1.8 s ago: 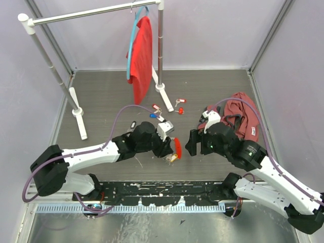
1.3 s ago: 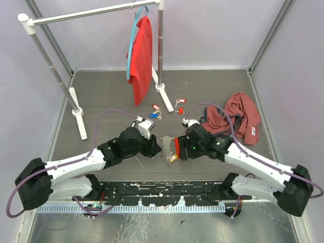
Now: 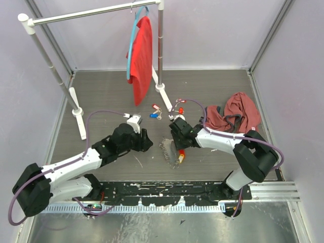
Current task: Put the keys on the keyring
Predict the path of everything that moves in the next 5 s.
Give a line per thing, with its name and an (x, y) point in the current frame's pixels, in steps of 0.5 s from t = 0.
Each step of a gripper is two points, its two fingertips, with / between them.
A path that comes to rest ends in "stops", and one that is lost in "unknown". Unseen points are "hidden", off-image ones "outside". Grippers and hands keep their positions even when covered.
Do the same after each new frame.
robot's left gripper: (145, 141)/(152, 142) (154, 134)/(163, 134) (161, 135)/(169, 137) (164, 137)/(169, 140) (164, 138)/(168, 142) (164, 138)/(167, 140) (165, 138)/(165, 138) (166, 134)/(166, 134) (162, 130)/(167, 132) (164, 134)/(167, 135) (163, 135)/(167, 136)
robot's right gripper: (178, 147)/(182, 145) (177, 146)/(182, 144) (183, 135)/(190, 134) (194, 137)/(201, 137) (193, 138)/(200, 138) (193, 138)/(199, 138) (193, 139)/(199, 139) (192, 138)/(199, 138) (191, 139)/(199, 138) (194, 139)/(202, 138) (194, 139)/(202, 139)

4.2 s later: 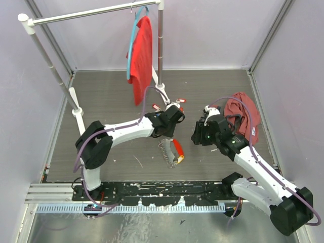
metal keyring holder with red handle: (171, 151) (171, 151) (171, 151) (170, 151) (169, 151) (169, 149) (175, 142) (180, 139) (178, 146) (182, 151) (183, 157)
key with yellow tag: (179, 160) (179, 160) (178, 160) (178, 160) (175, 160) (173, 160) (175, 160) hidden (171, 150) (172, 156) (179, 172)
robot's left gripper: (166, 131)/(170, 132) (163, 135)/(166, 136) (163, 136)/(167, 137) (164, 136)/(167, 136) (165, 136)/(165, 136) (165, 132)/(165, 132) (173, 128)/(173, 128) (182, 132)/(182, 132) (181, 139)/(181, 139) (181, 144)/(181, 144) (181, 145)/(181, 145)
robot's right gripper: (192, 138)/(201, 138) (194, 139)/(202, 139) (194, 139)/(202, 139) (194, 139)/(202, 139) (194, 139)/(202, 139) (194, 139)/(202, 138) (196, 132)/(206, 130) (195, 129)/(206, 122) (190, 143)/(193, 134) (185, 147)/(186, 138) (184, 149)/(183, 141)

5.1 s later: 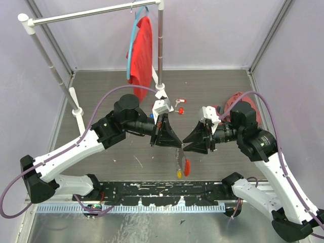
metal keyring holder with red handle: (183, 160) (183, 156) (184, 151) (186, 144) (189, 135) (190, 133) (193, 135) (195, 136) (198, 135) (193, 138) (189, 139)
key with yellow tag: (179, 172) hidden hidden hidden (182, 143) (177, 136) (180, 138) (183, 140) (185, 138) (187, 146) (186, 145)
robot's left gripper: (182, 145)/(182, 145) (182, 145)/(182, 145) (176, 131)/(176, 138) (177, 119)/(177, 127) (180, 119)/(180, 127) (184, 117)/(184, 129) (190, 124)/(190, 126) (194, 125)/(194, 128) (195, 123)/(195, 126) (192, 117)/(193, 123) (193, 120)/(193, 125)
robot's right gripper: (184, 149)/(183, 142) (183, 146)/(183, 146) (185, 143)/(185, 143) (191, 128)/(191, 128) (194, 119)/(194, 119) (196, 117)/(196, 117) stops

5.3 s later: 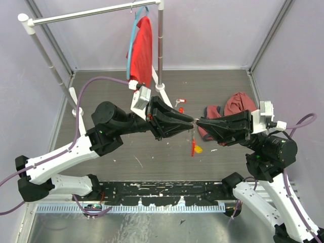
metal keyring holder with red handle: (193, 139) (192, 139) (192, 141) (175, 147) (170, 152) (173, 155) (169, 155) (167, 157) (178, 156) (176, 151) (174, 151)
key with yellow tag: (197, 148) (184, 145) (184, 147) hidden (164, 159) (177, 158) (170, 157) (159, 159) (179, 163) (171, 157) (174, 159)
robot's left gripper: (194, 120)/(194, 125) (195, 121)/(195, 122) (194, 124)/(194, 124) (181, 131)/(181, 131) (172, 141)/(172, 141) (172, 142)/(172, 142) (171, 143)/(171, 143) (172, 144)/(172, 144) (167, 137)/(168, 148) (170, 129)/(171, 143) (177, 134)/(177, 141)
robot's right gripper: (197, 119)/(197, 119) (195, 119)/(195, 119) (197, 123)/(199, 116) (194, 133)/(196, 124) (185, 140)/(186, 132) (173, 150)/(173, 144) (173, 147)/(174, 140) (172, 144)/(172, 143) (176, 143)/(176, 143) (180, 137)/(180, 137) (180, 135)/(180, 135)

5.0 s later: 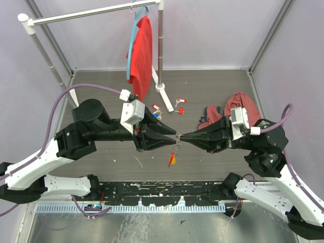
metal keyring holder with red handle: (174, 151) (177, 152) (178, 152) (177, 152) (171, 148) (166, 144) (166, 149) (166, 150) (153, 140) (145, 133) (147, 134)
key with yellow tag: (174, 159) (176, 158) (179, 157) (178, 158) (171, 153) (164, 150) (162, 157) (165, 157) (154, 145) (146, 139) (147, 141)
robot's left gripper: (177, 134)/(177, 141) (180, 136)/(180, 140) (180, 136)/(180, 140) (180, 138)/(180, 138) (175, 136)/(175, 136) (165, 131)/(165, 131) (163, 141)/(163, 141) (162, 139)/(162, 139) (147, 128)/(147, 128) (142, 123)/(142, 123) (144, 123)/(144, 123)
robot's right gripper: (180, 135)/(180, 135) (180, 135)/(180, 135) (179, 135)/(179, 135) (179, 136)/(179, 136) (188, 142)/(191, 124) (190, 140)/(196, 121) (182, 136)/(191, 119) (181, 119)/(192, 110) (181, 107)/(191, 107) (180, 105)/(188, 105) (181, 107)/(185, 107)

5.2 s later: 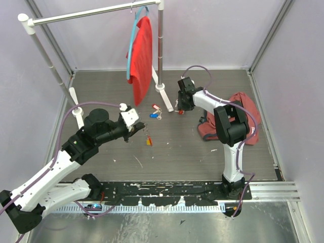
metal keyring holder with red handle: (148, 135) (149, 135) (150, 135) (148, 136) (145, 136) (150, 136) (158, 138) (165, 139) (164, 143) (163, 142) (162, 141)
key with yellow tag: (148, 142) (151, 140) (152, 139) (147, 143) (143, 143) (148, 142) (159, 145) (168, 146) (163, 152) (162, 152) (160, 153)
key with red tag: (180, 111) (179, 112) (178, 113) (178, 117) (177, 120) (176, 126) (175, 132) (172, 135) (168, 138) (174, 137) (182, 137)
robot's left gripper: (145, 125)/(145, 125) (145, 125)/(145, 125) (145, 125)/(145, 125) (146, 125)/(146, 125) (142, 122)/(142, 122) (146, 126)/(146, 126) (156, 126)/(156, 126) (165, 129)/(165, 129) stops
robot's right gripper: (181, 110)/(185, 110) (180, 112)/(183, 112) (181, 112)/(181, 112) (176, 117)/(176, 117) (176, 113)/(176, 113) (178, 121)/(178, 121) (178, 126)/(178, 126) (172, 132)/(172, 132) (169, 132)/(169, 132) (170, 129)/(170, 129) (170, 127)/(170, 127)

